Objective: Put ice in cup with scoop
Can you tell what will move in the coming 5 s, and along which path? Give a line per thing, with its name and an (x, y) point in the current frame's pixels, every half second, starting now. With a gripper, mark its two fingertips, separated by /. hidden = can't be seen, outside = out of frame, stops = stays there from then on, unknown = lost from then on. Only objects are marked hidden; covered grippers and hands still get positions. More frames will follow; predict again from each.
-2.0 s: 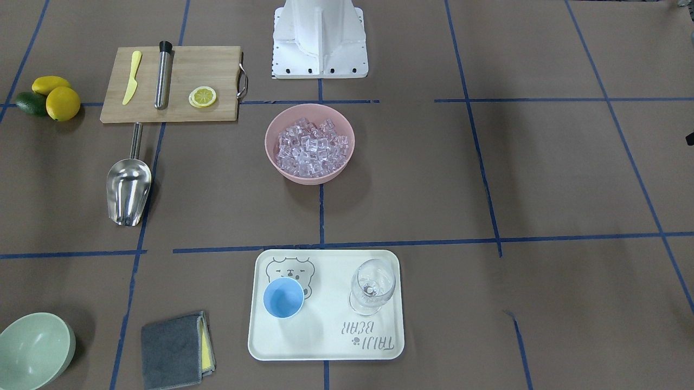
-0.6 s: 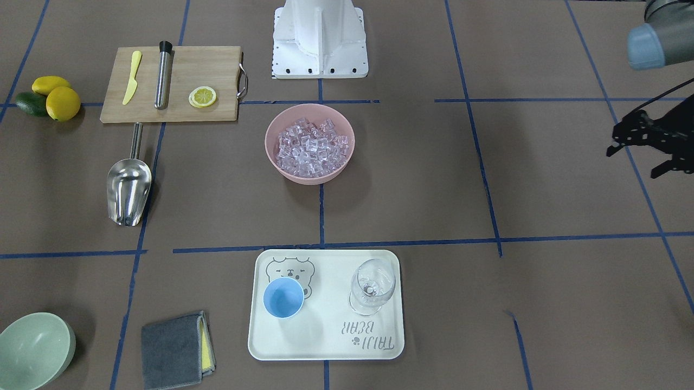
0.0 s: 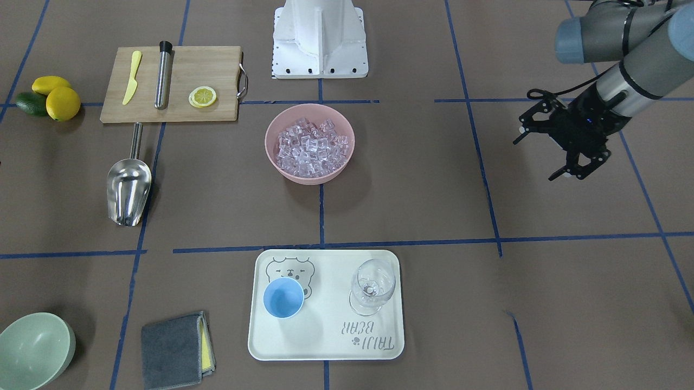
robot's left gripper: (548, 178)/(516, 144) (477, 177)/(457, 141) (427, 177)/(414, 144) (396, 169)/(387, 137) (392, 169)/(383, 137) stops
robot's right gripper: outside (34, 166)/outside (47, 161)/(1, 180) (74, 138)/(31, 156) (129, 122)/(89, 134) (155, 131)/(115, 130) (158, 130)/(119, 126) (155, 131)/(119, 129) (167, 137)/(132, 135) (164, 141)/(130, 138) (155, 143)/(127, 141)

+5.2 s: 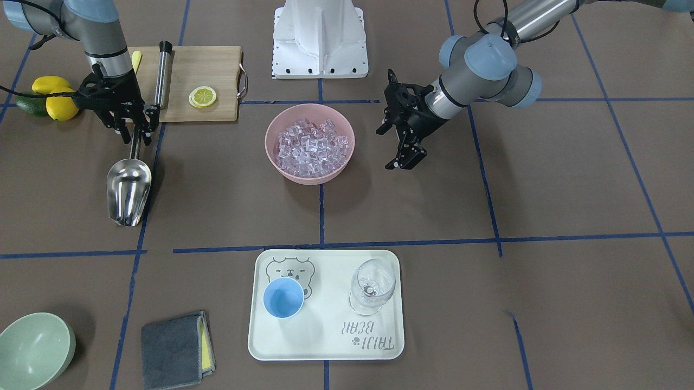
metal ice scoop: (129, 185) (123, 182) (116, 178) (134, 168) (176, 151) (219, 134) (228, 124) (236, 114) (244, 105) (251, 105) (257, 106)
robot's left gripper: (388, 168)/(379, 136) (389, 168)/(380, 136) (389, 168)/(380, 135) (386, 166)/(378, 134) (386, 167)/(378, 134) (384, 166)/(376, 134) (379, 163)/(372, 131) (373, 160)/(367, 128) (369, 157)/(363, 126) stops
robot's right gripper: (150, 144)/(129, 142) (145, 143)/(136, 143) (142, 140)/(134, 139) (150, 123)/(140, 123) (167, 109)/(157, 112) (187, 91)/(178, 96) (202, 75)/(193, 79) (194, 61)/(186, 67) (198, 63)/(192, 69) (213, 61)/(209, 68) (223, 67)/(220, 74)

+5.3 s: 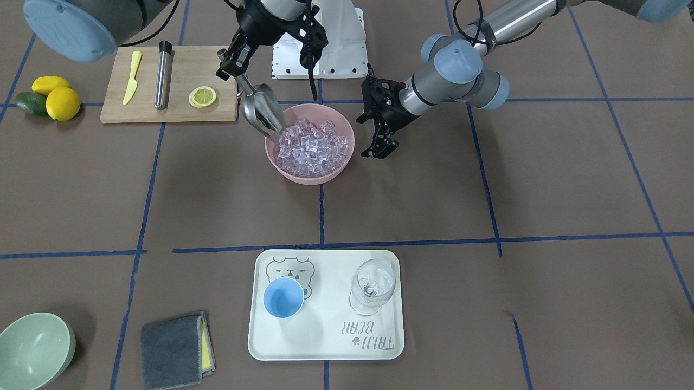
metal ice scoop: (260, 107) (265, 112) (270, 116) (273, 121) (274, 127) (275, 133) stops
pink bowl of ice cubes: (310, 144) (310, 144) (310, 144) (309, 144) (308, 143) (306, 142) (303, 137) (300, 133) stops
robot's right gripper: (225, 69)/(222, 77) (229, 72)/(227, 80) (233, 77)/(231, 85) (242, 89)/(240, 97) (247, 102)/(245, 110) (238, 110)/(236, 117) (239, 118)/(237, 125) (236, 120)/(234, 127) (237, 119)/(235, 127) (244, 119)/(242, 127) (245, 119)/(242, 128)

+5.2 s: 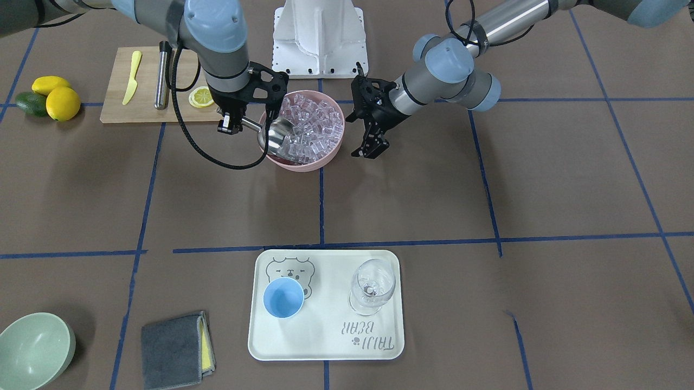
metal ice scoop: (276, 135) (276, 133) (276, 131) (276, 128) (276, 125) (276, 123) (277, 121) (278, 121) (277, 122) (276, 123) (273, 137)

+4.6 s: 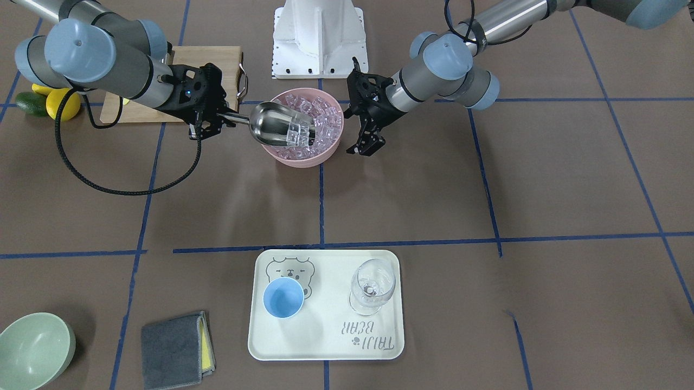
metal ice scoop: (275, 124) (273, 141) (270, 158) (267, 175) (264, 195) (262, 216) (261, 232) (260, 237) stops
robot's left gripper: (349, 152)/(344, 119) (350, 153)/(345, 119) (352, 154)/(347, 120) (357, 156)/(352, 122) (365, 163)/(358, 129) (378, 175)/(369, 140) (384, 180)/(373, 145) stops
robot's right gripper: (235, 115)/(234, 124) (240, 114)/(238, 124) (241, 126)/(237, 135) (237, 146)/(231, 155) (236, 162)/(228, 170) (241, 180)/(232, 186) (247, 190)/(238, 195) (250, 195)/(240, 200) (244, 192)/(234, 196) stops

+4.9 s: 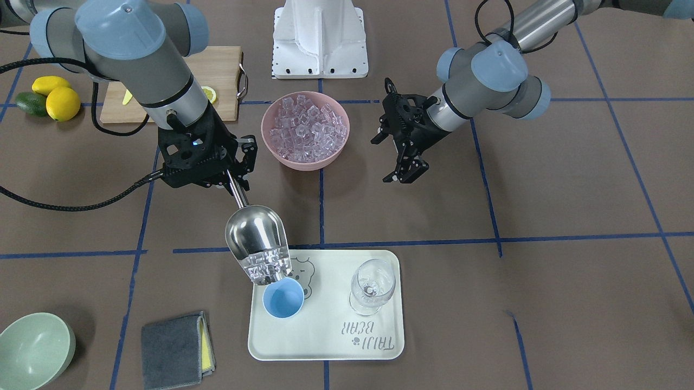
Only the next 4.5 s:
metal ice scoop: (256, 239) (257, 245) (245, 245) (224, 242) (192, 237) (144, 230) (115, 216) (113, 194) (113, 187) (114, 186)
robot's left gripper: (386, 181)/(375, 146) (386, 181)/(375, 146) (385, 181)/(374, 145) (385, 181)/(374, 145) (388, 181)/(376, 146) (389, 181)/(378, 146) (390, 181)/(378, 146) (395, 184)/(382, 148) (429, 195)/(410, 160) (536, 218)/(501, 186)
robot's right gripper: (247, 188)/(236, 192) (248, 191)/(237, 195) (250, 197)/(239, 201) (239, 192)/(228, 197) (187, 184)/(175, 187) (144, 184)/(134, 185) (131, 170)/(122, 170) (135, 154)/(126, 153) stops

